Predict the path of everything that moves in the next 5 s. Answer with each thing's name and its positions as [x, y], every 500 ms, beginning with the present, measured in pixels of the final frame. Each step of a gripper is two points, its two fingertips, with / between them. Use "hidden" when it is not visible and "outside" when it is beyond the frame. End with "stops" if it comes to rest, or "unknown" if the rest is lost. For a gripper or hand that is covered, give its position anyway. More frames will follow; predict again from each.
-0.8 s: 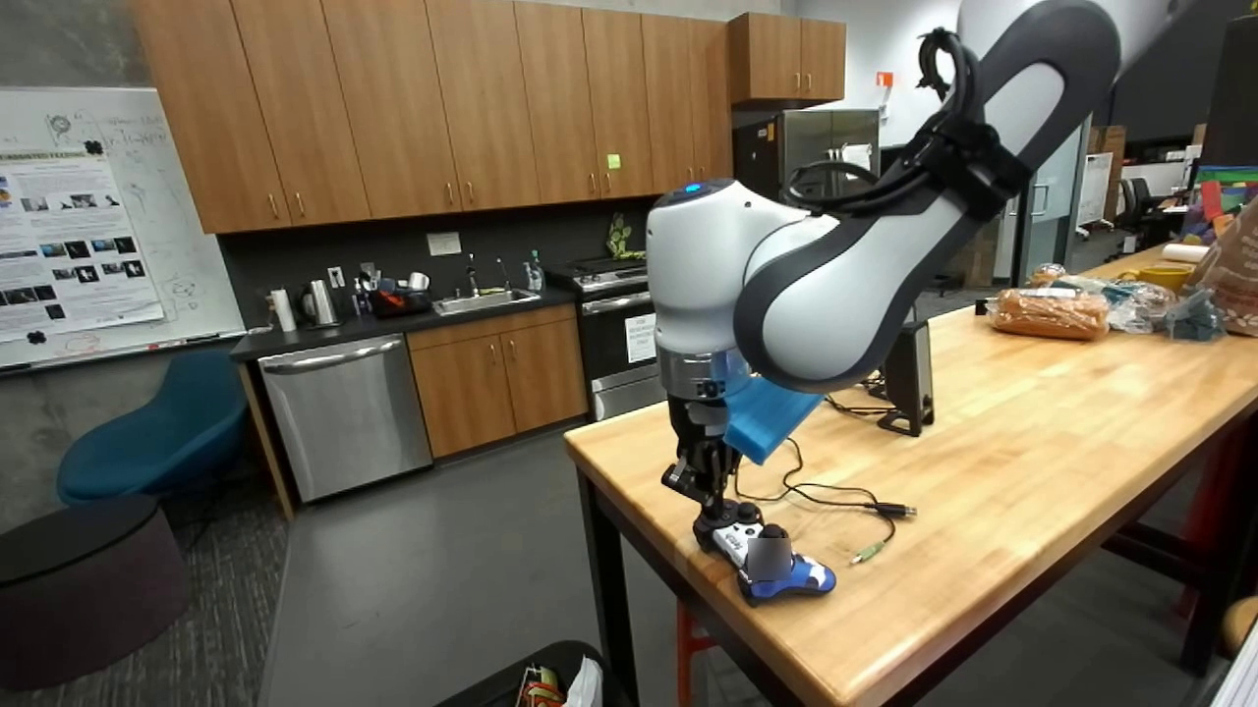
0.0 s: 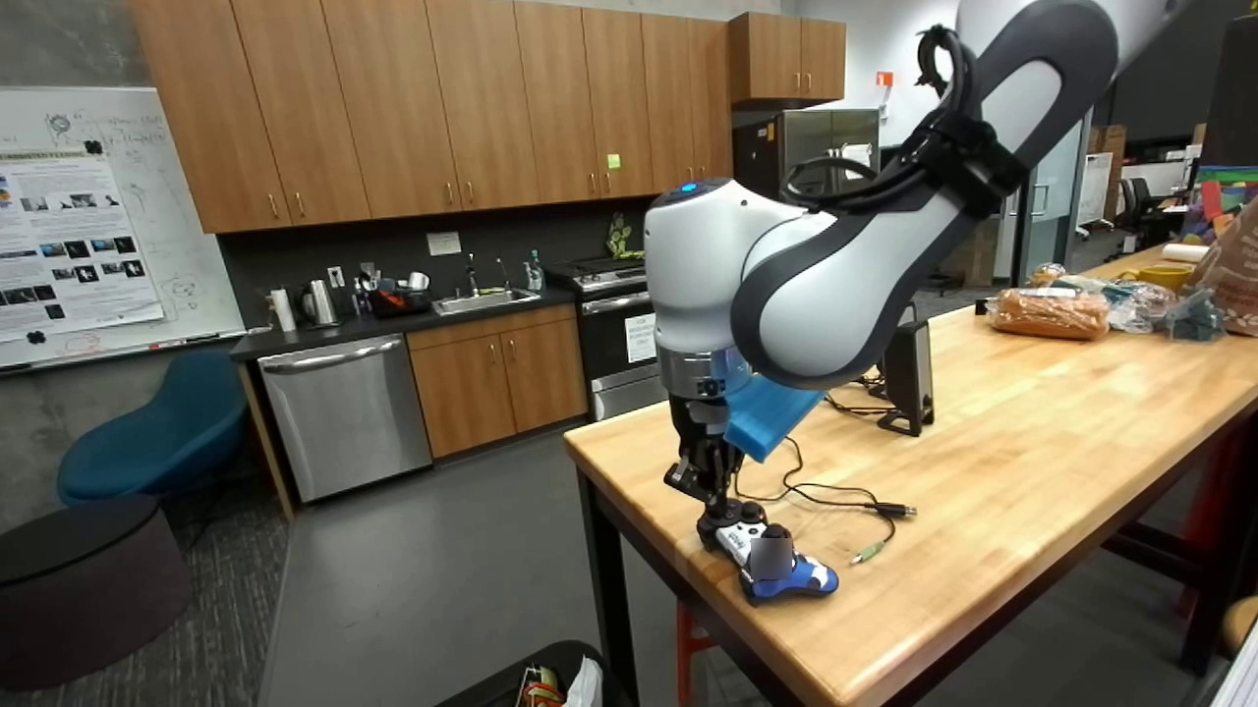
gripper: [717, 514]/[717, 514] [721, 512]/[721, 513] [725, 510]/[724, 511] [728, 512]/[727, 513] [728, 508]/[727, 508] [728, 483]/[725, 486] [758, 477]/[727, 500] [790, 486]/[732, 524] [790, 508]/[733, 545] [789, 528]/[731, 565] [779, 541]/[739, 564]

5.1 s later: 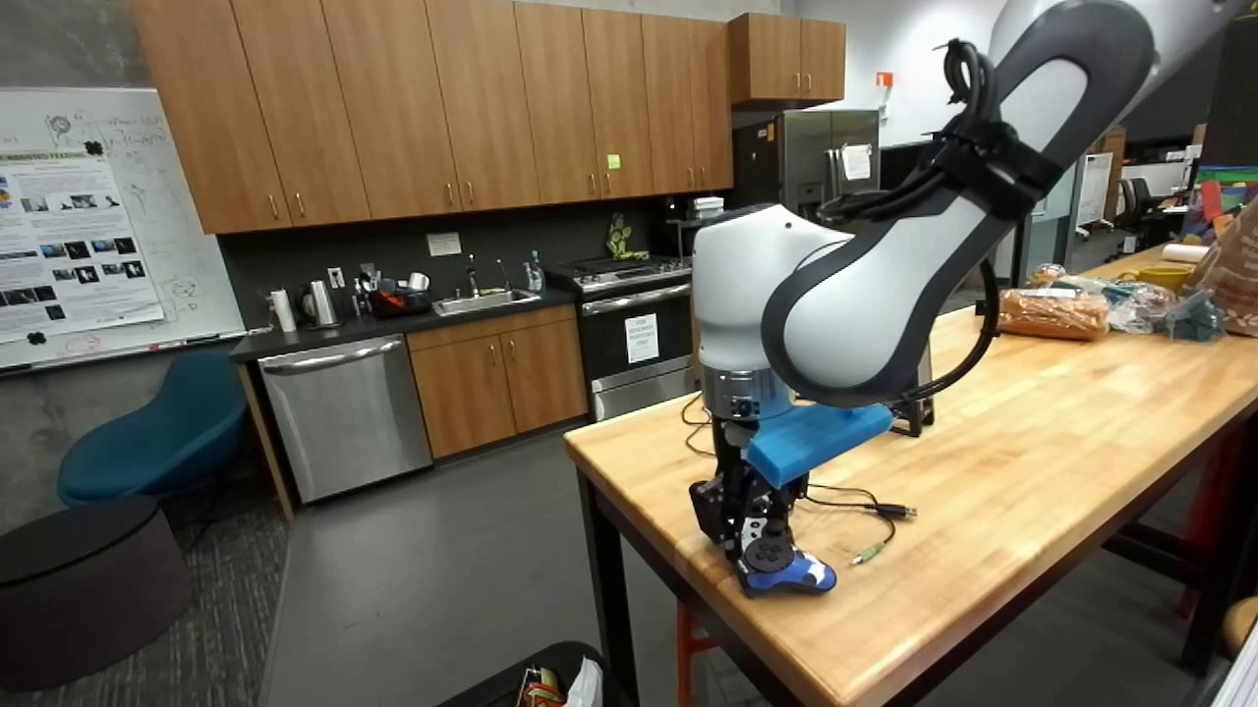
blue and white game controller: [763, 548] [769, 504] [784, 456] [807, 435] [833, 434] [860, 437] [869, 444] [873, 450] stops
gripper: [778, 539]/[738, 562] [778, 504]/[736, 521] [795, 456]/[751, 461] [822, 437]/[777, 432] [855, 441]/[813, 430] [875, 444]/[836, 431] [882, 452]/[842, 439] [885, 455]/[844, 443] [891, 455]/[839, 439] [888, 440]/[824, 423] [891, 412]/[820, 403]

